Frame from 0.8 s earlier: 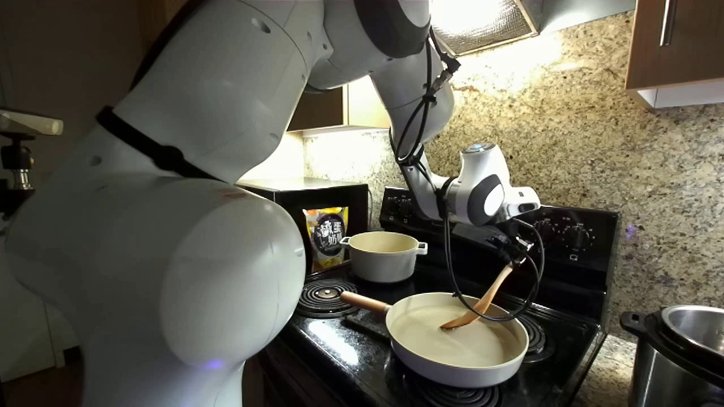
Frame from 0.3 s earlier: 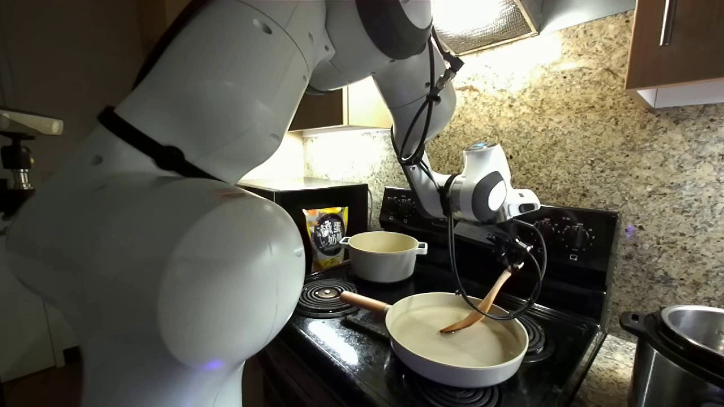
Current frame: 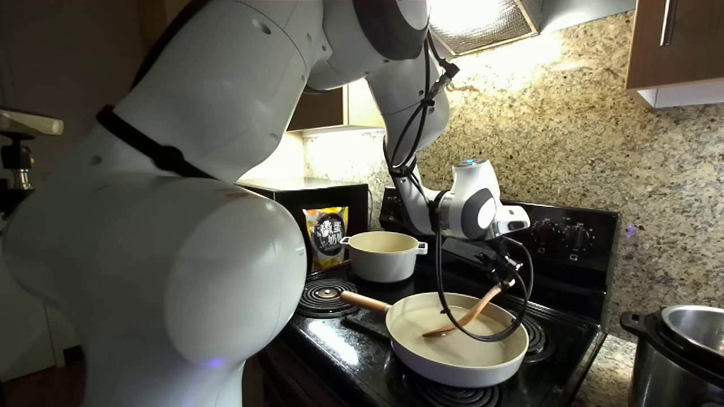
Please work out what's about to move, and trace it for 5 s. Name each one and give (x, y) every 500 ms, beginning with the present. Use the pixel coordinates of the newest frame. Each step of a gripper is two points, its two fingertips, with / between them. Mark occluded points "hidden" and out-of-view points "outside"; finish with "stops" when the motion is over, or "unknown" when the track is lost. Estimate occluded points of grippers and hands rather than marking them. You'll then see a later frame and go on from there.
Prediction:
wooden spatula: (468, 313) (452, 320) (462, 321) (477, 323) (494, 324) (506, 314) (493, 305) (461, 312) (446, 321) (445, 328) (449, 332)
gripper: (505, 289)/(497, 285) (494, 296)/(487, 292) (505, 289)/(497, 285) (521, 288)/(513, 283) (548, 284)/(540, 278) (557, 272)/(548, 265) (539, 259)/(531, 254) (509, 260)/(502, 255) (507, 264)/(499, 259) (525, 280)/(517, 275) (526, 291)/(519, 286)

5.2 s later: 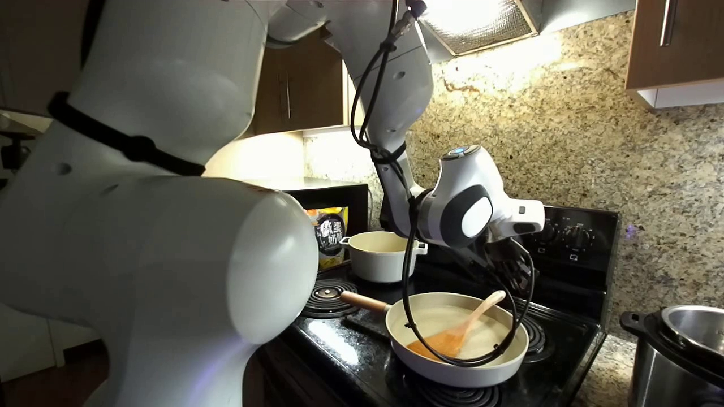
wooden spatula: (453, 333) (457, 335) (467, 336) stops
gripper: (525, 292)/(518, 287) (525, 298)/(507, 284) (526, 299)/(502, 280) (526, 299)/(502, 280) (524, 294)/(497, 273) (517, 280)/(489, 261) (507, 282)/(480, 261) (506, 285)/(479, 265) (485, 282)/(459, 264) (456, 282)/(438, 261) (431, 262)/(418, 242)

